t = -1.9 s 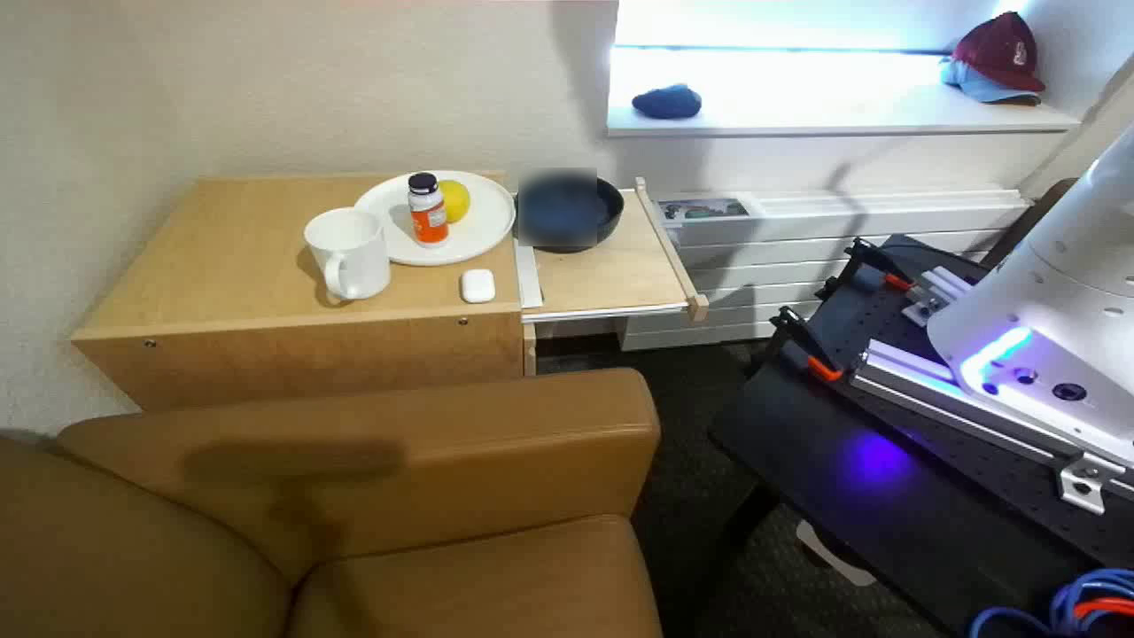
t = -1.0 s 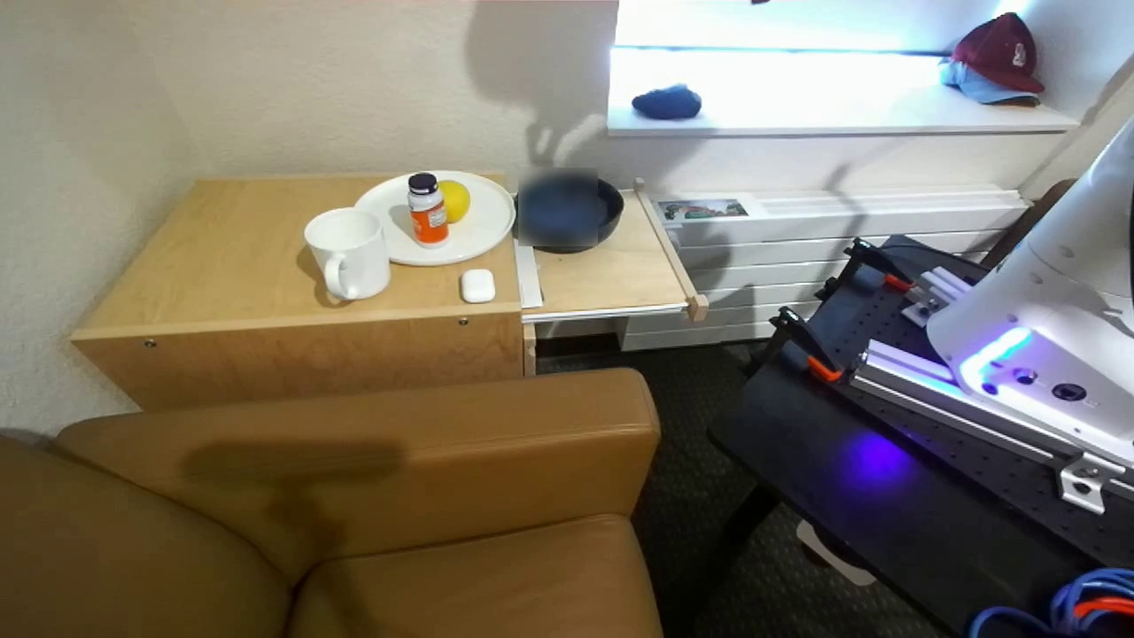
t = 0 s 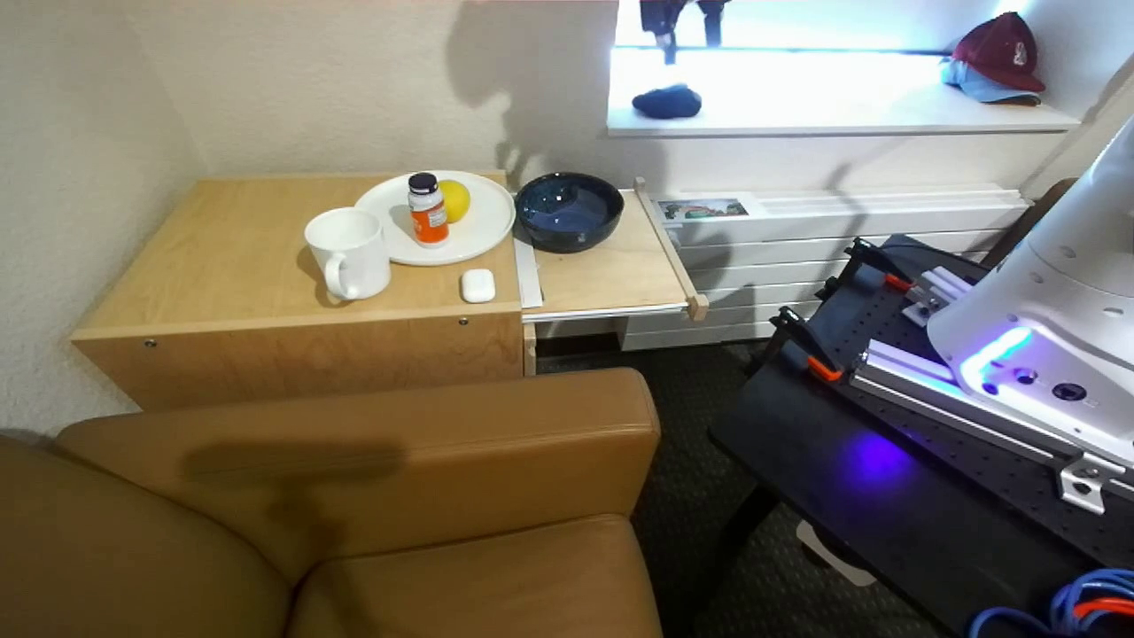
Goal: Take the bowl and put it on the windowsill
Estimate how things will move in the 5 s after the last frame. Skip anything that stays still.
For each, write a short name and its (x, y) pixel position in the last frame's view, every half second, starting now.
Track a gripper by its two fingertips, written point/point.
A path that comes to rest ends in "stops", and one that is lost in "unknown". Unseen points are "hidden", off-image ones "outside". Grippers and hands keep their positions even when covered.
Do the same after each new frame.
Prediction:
dark blue bowl: (569, 211) (569, 211) (569, 211) (569, 211) (569, 211) (570, 211) (575, 206) (589, 195) (630, 199) (706, 176) (730, 177)
gripper: (711, 45)/(674, 64) (648, 175)/(604, 190) (646, 179)/(600, 193) (634, 203)/(588, 209) (631, 209)/(590, 214) (628, 221)/(611, 223) (623, 210)/(613, 211) (633, 184)/(630, 183) (671, 195)/(668, 194) (763, 182)/(760, 181) (783, 179)/(779, 178)

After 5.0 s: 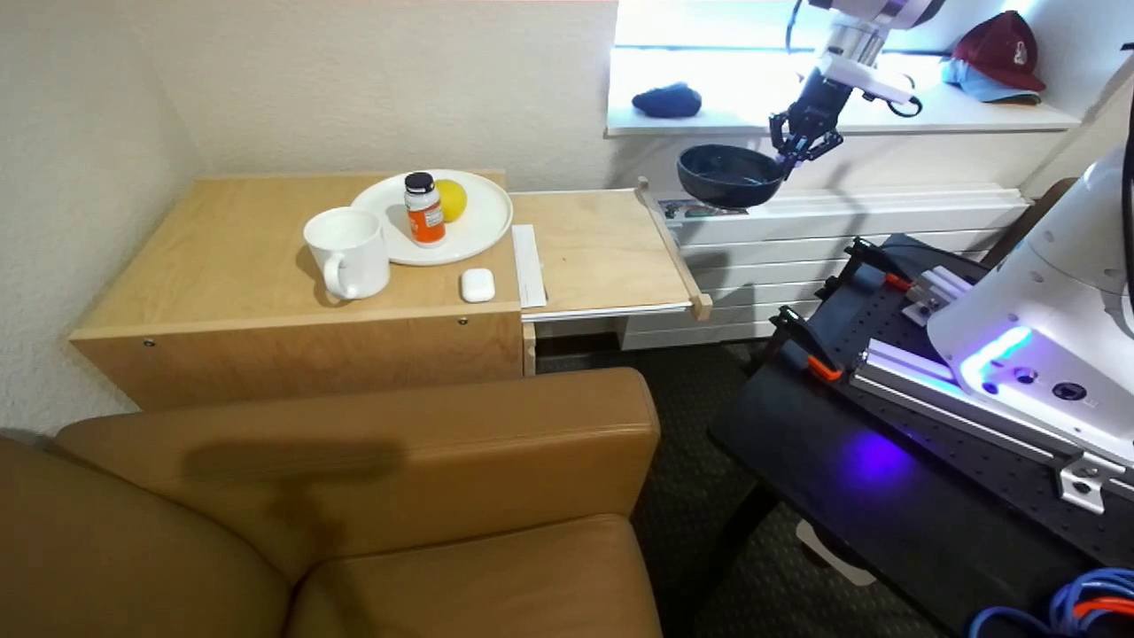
dark blue bowl: (730, 177) (750, 150) (785, 92) (778, 105) (781, 80) (758, 98) (758, 99) (758, 99) (757, 99) (750, 95) (744, 92)
gripper: (783, 179)/(779, 178) (800, 159)/(797, 157) (825, 107)/(822, 105) (818, 123)/(815, 121) (816, 94)/(813, 93) (795, 105)/(792, 103) (796, 111)/(793, 110) (793, 112)/(790, 110) (792, 111)/(789, 110) (777, 104)/(775, 102) (769, 104)/(767, 102)

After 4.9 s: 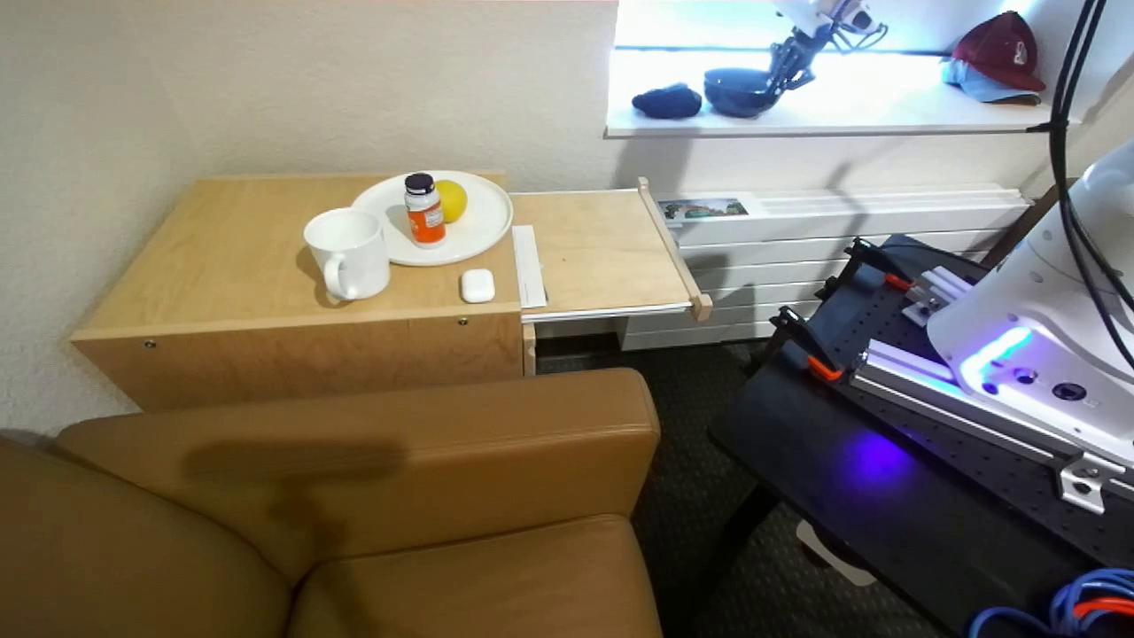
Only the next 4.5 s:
gripper: (769, 104)/(767, 102) (783, 121)/(770, 110) (826, 102)/(801, 82) (842, 81)/(816, 56) (881, 86)/(841, 64) (871, 95)/(831, 75) (842, 130)/(801, 117) (823, 134)/(788, 117) (810, 138)/(780, 119) (807, 137)/(779, 116)

